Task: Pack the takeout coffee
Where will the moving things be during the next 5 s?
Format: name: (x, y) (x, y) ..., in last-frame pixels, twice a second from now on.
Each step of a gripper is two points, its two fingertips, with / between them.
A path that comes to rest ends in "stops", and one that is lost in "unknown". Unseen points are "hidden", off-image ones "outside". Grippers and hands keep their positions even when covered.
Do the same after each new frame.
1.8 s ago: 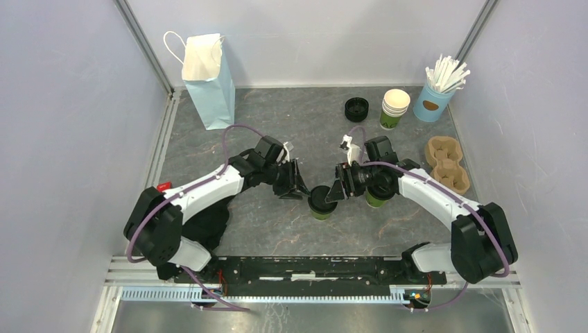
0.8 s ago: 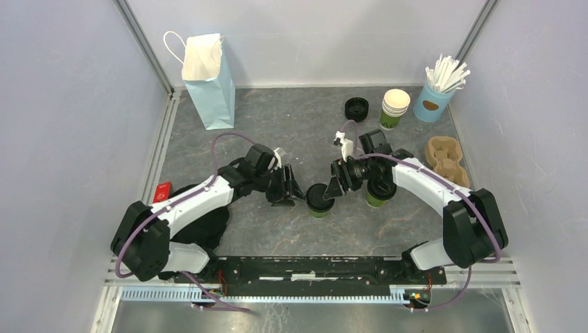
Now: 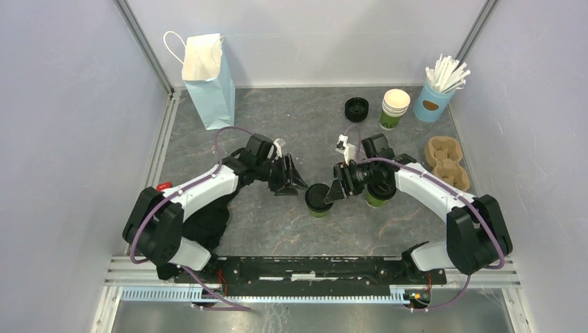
robot's left gripper: (298, 193)/(307, 189) (300, 199)/(306, 195) (296, 200)/(304, 196) (298, 188)/(307, 183) (302, 190)/(309, 185) (298, 194)/(306, 190) (295, 187)/(311, 180) (292, 214)/(301, 210) (298, 213)/(307, 208) (299, 213)/(308, 208) (303, 212)/(311, 209)

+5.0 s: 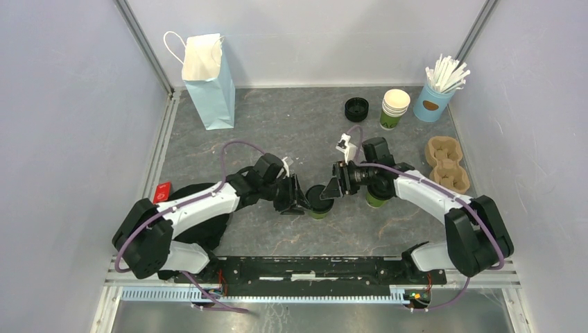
green coffee cup with black lid: (320, 201) (318, 201) (316, 201) (316, 200) (316, 200) (326, 186) (341, 177) (356, 170) (370, 164) stops
robot's left gripper: (303, 213)/(311, 210) (291, 202)/(301, 201) (281, 188)/(296, 186) (261, 188)/(280, 185) (255, 187)/(275, 183) (254, 186)/(274, 181) (266, 178)/(287, 172) (280, 147)/(303, 146) (283, 140)/(306, 143) (271, 146)/(295, 152) (269, 156)/(295, 166)
robot's right gripper: (321, 197)/(328, 194) (316, 189)/(331, 178) (312, 203)/(329, 185) (307, 203)/(324, 184) (309, 202)/(324, 186) (315, 191)/(330, 177) (345, 159)/(364, 152) (360, 158)/(380, 154) (359, 153)/(386, 150) (430, 149)/(452, 161) (437, 163)/(450, 171)

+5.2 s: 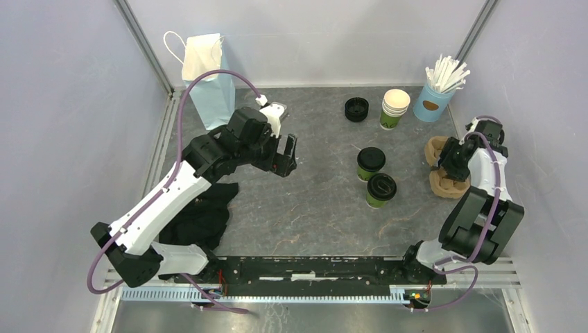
brown pulp cup carrier: (447, 166) (447, 166) (447, 166) (447, 166) (448, 165) (448, 164) (450, 163) (453, 160) (442, 146) (375, 127) (305, 129)
robot's left gripper: (269, 155)/(294, 165) (271, 156)/(296, 166) (271, 156)/(296, 166) (271, 156)/(296, 166) (271, 156)/(296, 166) (271, 154)/(296, 165) (271, 154)/(296, 164) (269, 153)/(295, 162) (271, 154)/(296, 163) (264, 139)/(291, 141) (258, 114)/(275, 101)
robot's right gripper: (432, 168)/(445, 176) (433, 171)/(440, 175) (435, 172)/(438, 174) (436, 171)/(439, 173) (443, 163)/(445, 164) (445, 162)/(445, 162) (443, 164)/(445, 164) (446, 167)/(447, 167) (446, 156)/(446, 156) (352, 115)/(352, 115) (315, 154)/(315, 154)

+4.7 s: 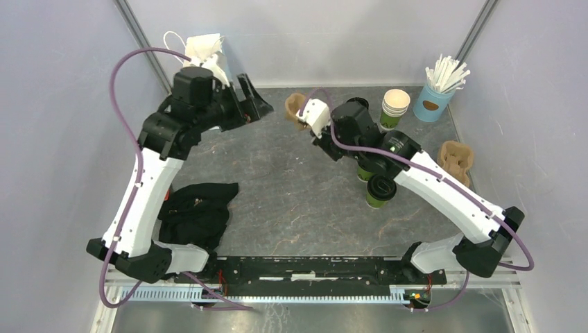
brown pulp cup carrier: (312, 121) (299, 135) (296, 135) (293, 141) (293, 140) (293, 135) (295, 120) (296, 105) (299, 99) (303, 102) (303, 108)
robot's left gripper: (249, 118)/(273, 110) (270, 121)/(285, 109) (274, 124)/(281, 118) (272, 117)/(277, 113) (274, 120)/(276, 119) (272, 117)/(272, 117) (257, 96)/(257, 96) (259, 90)/(259, 90) (262, 87)/(262, 87) (266, 90)/(266, 90) (266, 91)/(266, 91)
robot's right gripper: (322, 140)/(322, 140) (311, 154)/(311, 154) (308, 156)/(308, 156) (306, 159)/(306, 159) (306, 159)/(306, 159) (307, 166)/(318, 148) (330, 130)/(349, 123) (339, 110)/(338, 117) (341, 109)/(339, 115) (343, 107)/(341, 110) (342, 107)/(342, 107)

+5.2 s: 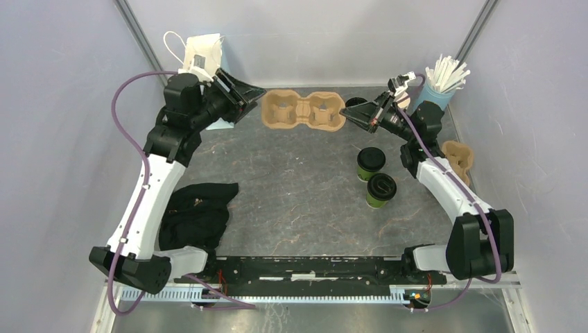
brown pulp cup carrier: (303, 110) (325, 130) (333, 140) (338, 137) (346, 139) (353, 126) (359, 120) (366, 116) (369, 114) (371, 113) (368, 109)
light blue paper bag: (210, 83) (210, 83) (211, 83) (224, 87) (265, 112) (270, 166) (278, 170) (293, 156) (298, 153) (299, 153) (296, 144)
robot's left gripper: (255, 101)/(264, 90) (200, 66)/(220, 47) (202, 57)/(223, 45) (226, 43)/(226, 43) (275, 83)/(275, 83) (269, 124)/(269, 124) (289, 121)/(289, 121) (277, 143)/(295, 142) (257, 166)/(274, 144) (274, 174)/(282, 161) (271, 163)/(271, 163)
robot's right gripper: (341, 111)/(341, 111) (355, 123)/(355, 123) (364, 132)/(364, 132) (364, 128)/(364, 128) (370, 129)/(370, 129) (380, 114)/(380, 114) (381, 116)/(381, 116) (389, 110)/(389, 110) (391, 104)/(391, 104) stops

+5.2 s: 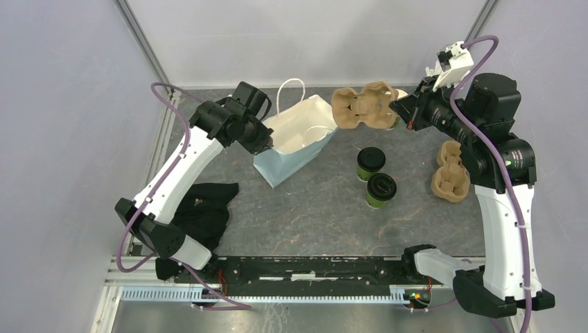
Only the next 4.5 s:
brown pulp cup carrier: (366, 106) (339, 123) (324, 148) (308, 154) (295, 159) (292, 158) (289, 157) (288, 157) (291, 164) (291, 171)
light blue paper bag: (294, 139) (291, 141) (296, 150) (296, 154) (297, 156) (294, 157) (290, 156) (290, 155) (295, 162) (297, 165)
robot's left gripper: (270, 146)/(270, 146) (263, 149)/(263, 149) (265, 159)/(265, 159) (270, 166)/(270, 166) (271, 167)/(271, 167) (272, 168)/(272, 168) (273, 169)/(273, 169) (269, 166)/(269, 166) (269, 170)/(269, 170) (273, 178)/(273, 178)
robot's right gripper: (391, 102)/(391, 102) (366, 118)/(366, 118) (354, 139)/(354, 139) (328, 146)/(328, 146) (315, 158)/(315, 158) (306, 154)/(306, 154) (300, 154)/(300, 154) (301, 151)/(301, 151) (306, 160)/(306, 160) (303, 167)/(303, 167)

